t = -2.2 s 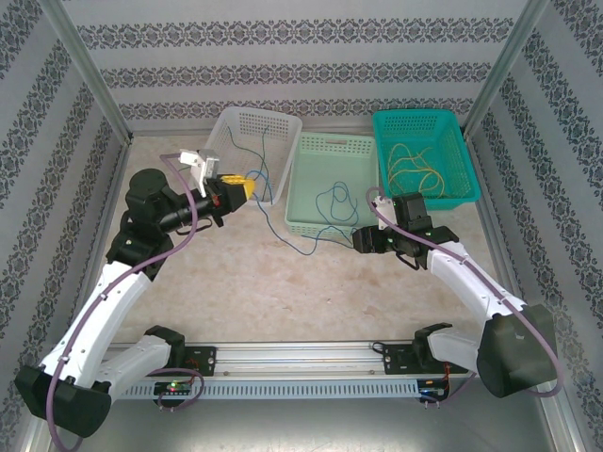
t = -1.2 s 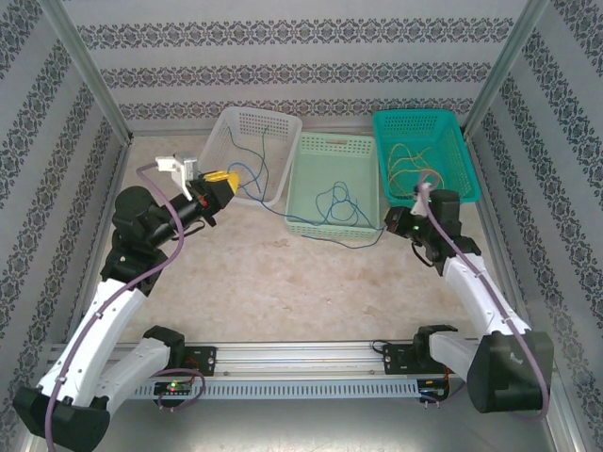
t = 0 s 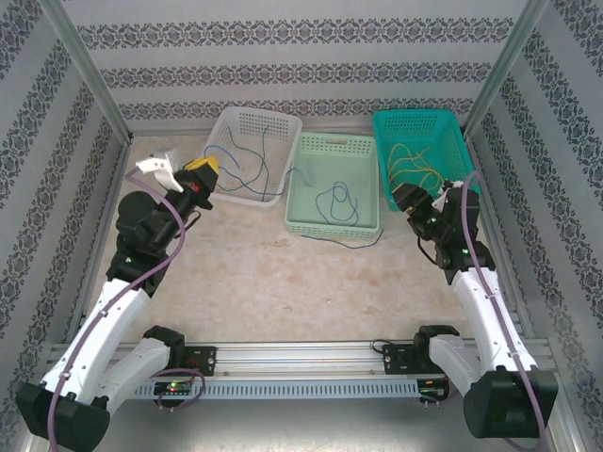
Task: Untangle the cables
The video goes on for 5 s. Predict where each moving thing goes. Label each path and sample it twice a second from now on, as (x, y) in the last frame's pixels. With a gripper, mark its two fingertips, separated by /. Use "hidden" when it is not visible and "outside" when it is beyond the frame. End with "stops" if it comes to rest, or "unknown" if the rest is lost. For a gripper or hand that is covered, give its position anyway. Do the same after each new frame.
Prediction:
long blue cable: (261, 179) (303, 181) (300, 175) (308, 188) (316, 196) (320, 201) (322, 201) (323, 202) (321, 199) (319, 199) (312, 203)
robot's left gripper: (213, 159)/(213, 159) (241, 137)/(241, 137) (246, 129)/(246, 129) (258, 136)/(258, 136) (283, 143)/(283, 143) (294, 140)/(294, 140) (298, 140)/(298, 140) (310, 143)/(310, 143) (312, 145)/(312, 145) (313, 151)/(315, 152) (304, 147)/(326, 157)
robot's right gripper: (397, 191)/(407, 207) (396, 187)/(417, 198) (358, 161)/(383, 162) (354, 159)/(379, 159) (306, 143)/(326, 137) (300, 142)/(310, 139) (305, 140)/(308, 140) (330, 138)/(331, 138) (344, 139)/(359, 124) (389, 175)/(416, 181) (383, 200)/(405, 207)

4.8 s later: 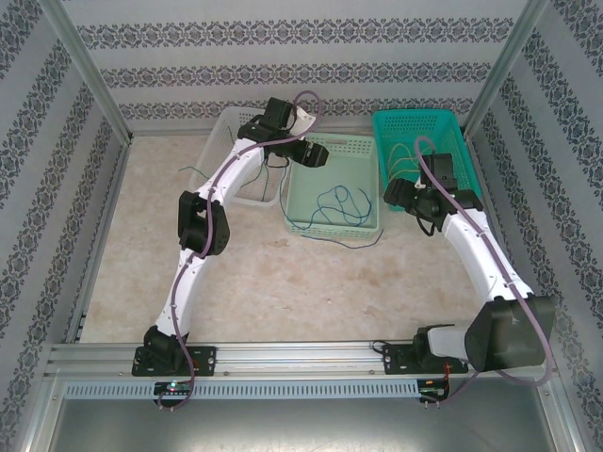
long blue cable: (315, 204) (307, 201) (302, 193) stops
short blue cable: (346, 243) (346, 243) (346, 243) (346, 243) (345, 244) (345, 235) (349, 210) (350, 160) (342, 181) (338, 189) (338, 189)
robot's left gripper: (308, 150)/(325, 158) (301, 130)/(325, 140) (311, 131)/(322, 134) (301, 139)/(318, 143) (280, 146)/(298, 149) (276, 159)/(295, 161) (249, 157)/(272, 157) (237, 170)/(260, 165) (237, 176)/(261, 171) (237, 177)/(261, 172) (222, 183)/(246, 175)
robot's right gripper: (392, 194)/(416, 205) (354, 232)/(373, 230) (339, 256)/(355, 252) (332, 247)/(348, 242) (329, 249)/(347, 242) (335, 244)/(335, 244) (327, 236)/(327, 236) (340, 149)/(340, 149) (334, 186)/(340, 187) (320, 168)/(339, 173) (300, 205)/(316, 191)

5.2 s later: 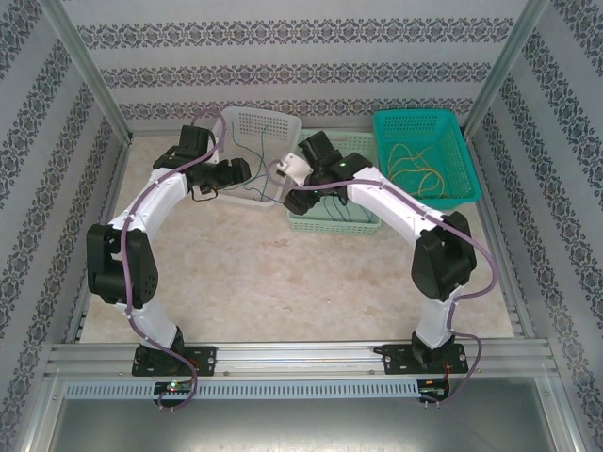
long blue cable: (301, 190) (301, 190) (312, 185) (323, 180) (332, 181) (341, 183) (332, 176) (324, 180) stops
short blue cable: (338, 189) (338, 189) (341, 189) (343, 188) (347, 187) stops
looped blue cable: (347, 203) (347, 203) (349, 203) (351, 202) (357, 200) stops
pale green plastic basket: (335, 182) (335, 182) (337, 182) (339, 182) (344, 180) stops
robot's left gripper: (222, 183)/(246, 175) (220, 182)/(245, 174) (219, 182)/(244, 174) (218, 182)/(243, 173) (218, 184)/(243, 176) (217, 184)/(242, 176) (216, 184)/(242, 176) (211, 184)/(239, 176) (199, 191)/(228, 183) stops
robot's right gripper: (291, 203)/(305, 185) (291, 212)/(297, 202) (299, 200)/(300, 199) (320, 194)/(320, 194) (310, 180)/(310, 180) (316, 208)/(317, 207) (306, 209)/(323, 204) (304, 175)/(329, 173) (316, 178)/(337, 178) (288, 190)/(306, 185) (301, 190)/(311, 187)

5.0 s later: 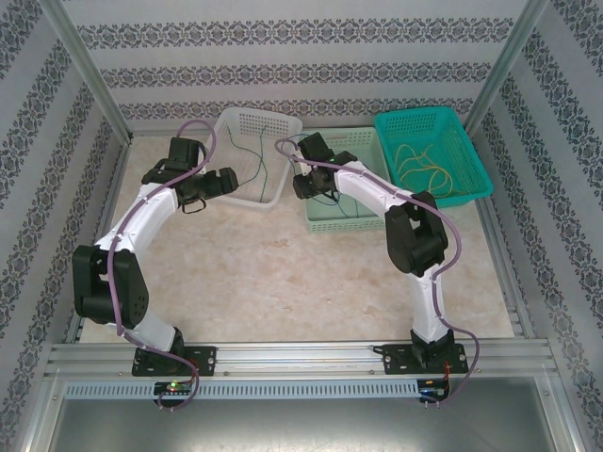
long blue cable: (321, 182) (321, 182) (321, 182) (321, 182) (323, 181) (328, 180) (333, 179) (338, 177) (334, 184) (326, 189) (322, 189)
robot's left gripper: (203, 192)/(231, 183) (203, 192)/(231, 183) (203, 192)/(232, 183) (204, 192)/(232, 183) (204, 192)/(232, 183) (204, 192)/(232, 183) (203, 196)/(232, 187) (188, 198)/(221, 190) (181, 222)/(214, 213) (166, 230)/(199, 223) (177, 217)/(209, 217)
robot's right gripper: (301, 190)/(311, 187) (300, 189)/(307, 188) (300, 190)/(315, 186) (309, 198)/(321, 194) (306, 203)/(317, 199) (309, 202)/(321, 197) (312, 204)/(322, 200) (320, 200)/(320, 200) (313, 213)/(313, 213) (303, 209)/(321, 207) (299, 192)/(324, 191)

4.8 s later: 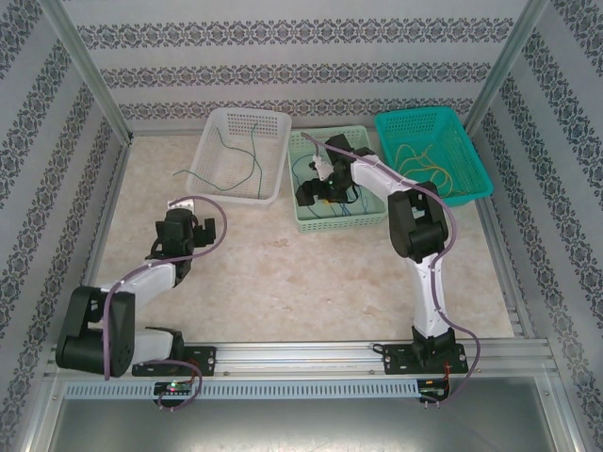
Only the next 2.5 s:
robot's left gripper: (171, 223)/(205, 221) (180, 218)/(213, 219) (181, 211)/(213, 212) stops
robot's right gripper: (301, 204)/(323, 203) (299, 181)/(324, 179) (316, 171)/(345, 162) (375, 193)/(409, 186) (393, 212)/(426, 214) (394, 206)/(427, 208)

